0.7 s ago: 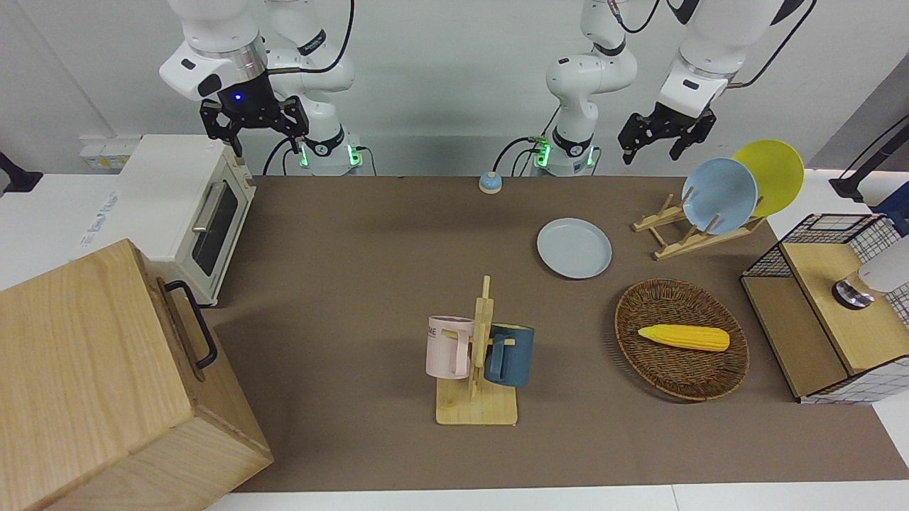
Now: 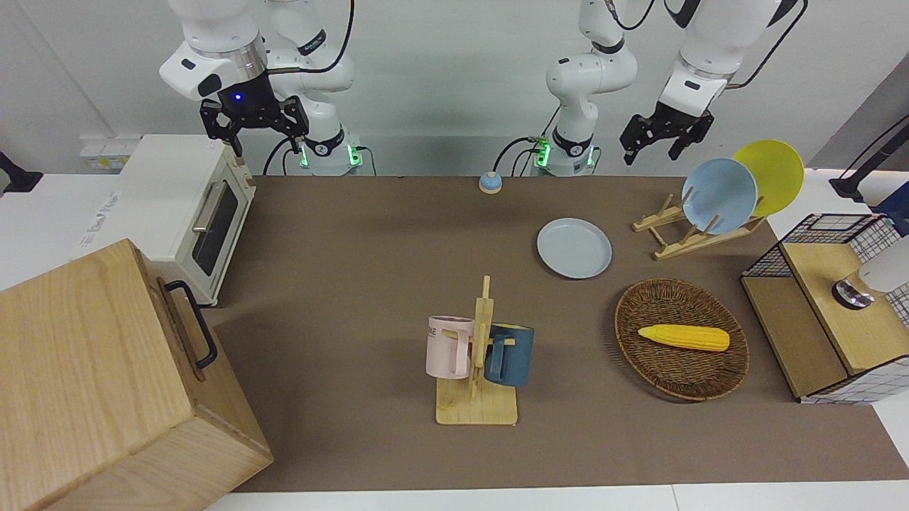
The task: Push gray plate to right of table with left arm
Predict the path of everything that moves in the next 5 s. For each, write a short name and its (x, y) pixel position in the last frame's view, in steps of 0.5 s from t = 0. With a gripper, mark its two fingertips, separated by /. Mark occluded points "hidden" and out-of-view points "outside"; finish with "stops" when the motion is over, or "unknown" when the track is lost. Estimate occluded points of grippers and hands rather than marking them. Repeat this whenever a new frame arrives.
gray plate: (574, 248) (574, 248) (574, 248) (574, 248) (574, 248) (564, 251) (530, 252) (494, 253) (460, 254) (439, 255) (418, 256)
robot's left gripper: (629, 161)/(670, 156) (617, 193)/(655, 188) (610, 220)/(643, 216) (597, 236)/(627, 233) (593, 245)/(611, 243) (592, 245)/(595, 245) (557, 245)/(557, 244) (520, 243)/(521, 243) (489, 245)/(490, 245) (463, 245)/(464, 245) (444, 244)/(445, 244)

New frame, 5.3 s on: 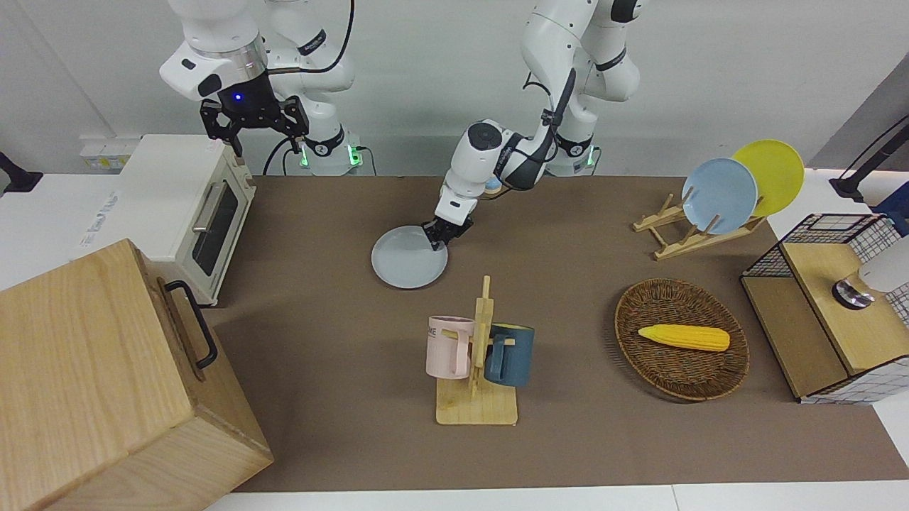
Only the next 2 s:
robot's left gripper: (435, 248)/(441, 247) (427, 251)/(458, 244) (482, 250)/(517, 244) (570, 241)/(607, 237) (616, 204)/(656, 200)

